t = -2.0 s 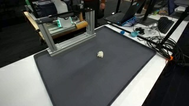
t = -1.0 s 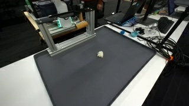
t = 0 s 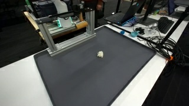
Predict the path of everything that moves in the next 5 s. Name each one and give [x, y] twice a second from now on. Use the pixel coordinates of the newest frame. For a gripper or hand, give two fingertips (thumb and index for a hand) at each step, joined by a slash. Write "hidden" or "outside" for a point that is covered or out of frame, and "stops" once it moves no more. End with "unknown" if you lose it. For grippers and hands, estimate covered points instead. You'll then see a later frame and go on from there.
gripper: outside outside outside [74, 1]/outside [75, 3]/[86, 1] [76, 5]/[86, 3] [77, 7]/[85, 6] [77, 7]/[84, 6] [76, 7]/[84, 6] [75, 7]/[83, 5] [77, 7]/[83, 6]

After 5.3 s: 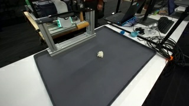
wooden hand roller: [82, 22] [82, 22] [82, 21] [82, 21] [82, 21] [82, 21] [83, 22] [87, 22] [91, 22] [94, 24] [98, 28]
human hand: [98, 9]/[99, 10] [98, 9]/[99, 10] [98, 9]/[99, 10] [98, 9]/[99, 10] [98, 9]/[99, 10] [98, 9]/[99, 10] [98, 8]/[99, 10] [97, 8]/[99, 9] [98, 7]/[99, 9] [108, 8]/[109, 9] [113, 8]/[114, 10]
gripper: [77, 7]/[83, 6] [77, 7]/[84, 5] [77, 7]/[82, 6] [78, 7]/[83, 6] [78, 7]/[83, 6] [78, 7]/[83, 6] [78, 7]/[82, 6] [80, 7]/[85, 6] [85, 6]/[91, 5] [89, 9]/[95, 8] [95, 10]/[101, 9]

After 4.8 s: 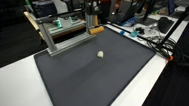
wooden hand roller: [96, 26] [102, 32] [103, 37] [101, 42] [100, 44] [100, 46] [99, 47] [101, 48] [102, 50] [103, 52] [104, 53]
human hand: [114, 8]/[115, 10] [111, 9]/[112, 11] outside [109, 10]/[110, 11] [109, 10]/[109, 11] [108, 10]/[109, 11] [108, 10]/[109, 11] outside outside outside outside
gripper: [92, 9]/[98, 8] [99, 15]/[105, 15] [102, 21]/[108, 20] [98, 29]/[104, 29] [99, 30]/[105, 29] [98, 32]/[104, 31] [97, 34]/[103, 33] [98, 34]/[105, 33] [100, 36]/[107, 36] [102, 38]/[108, 38] [102, 41]/[109, 41]

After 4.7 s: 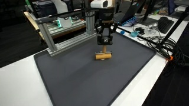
wooden hand roller: [104, 53] [104, 52] [103, 52] [101, 50] [99, 49] [97, 45] [99, 38] [104, 32] [105, 36] [105, 42] [105, 48]
gripper: [102, 39]/[109, 39] [103, 40]/[110, 39] [101, 36]/[108, 36] [100, 38]/[106, 38] [98, 36]/[104, 35] [96, 35]/[102, 34] [97, 21]/[102, 20] [105, 16]/[108, 13] [106, 20]/[108, 18] [105, 30]/[105, 27] [104, 36]/[105, 32]

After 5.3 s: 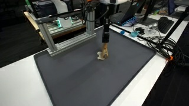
wooden hand roller: [105, 51] [102, 53] [101, 53] [95, 53] [95, 52] [98, 50] [99, 53] [102, 53] [106, 51] [110, 48] [109, 48]
gripper: [106, 36]/[106, 33] [104, 38]/[104, 34] [103, 38]/[103, 35] [99, 39]/[99, 36] [97, 38]/[98, 35] [100, 35]/[100, 32] [101, 39]/[102, 36] [106, 39]/[107, 35] [109, 39]/[109, 36] [112, 38]/[112, 34] [109, 32]/[110, 28]

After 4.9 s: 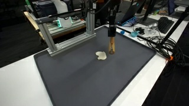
wooden hand roller: [112, 47] [102, 50] [100, 51] [102, 51] [105, 50] [109, 48] [103, 38] [95, 26] [90, 24] [88, 22] [85, 20]
gripper: [112, 30]/[113, 27] [102, 37]/[104, 34] [100, 39]/[103, 35] [102, 39]/[105, 35] [105, 39]/[107, 35] [108, 36]/[111, 33] [103, 16]/[107, 13] [89, 8]/[94, 6] [85, 9]/[89, 7] [83, 6]/[88, 5] [80, 2]/[85, 2]

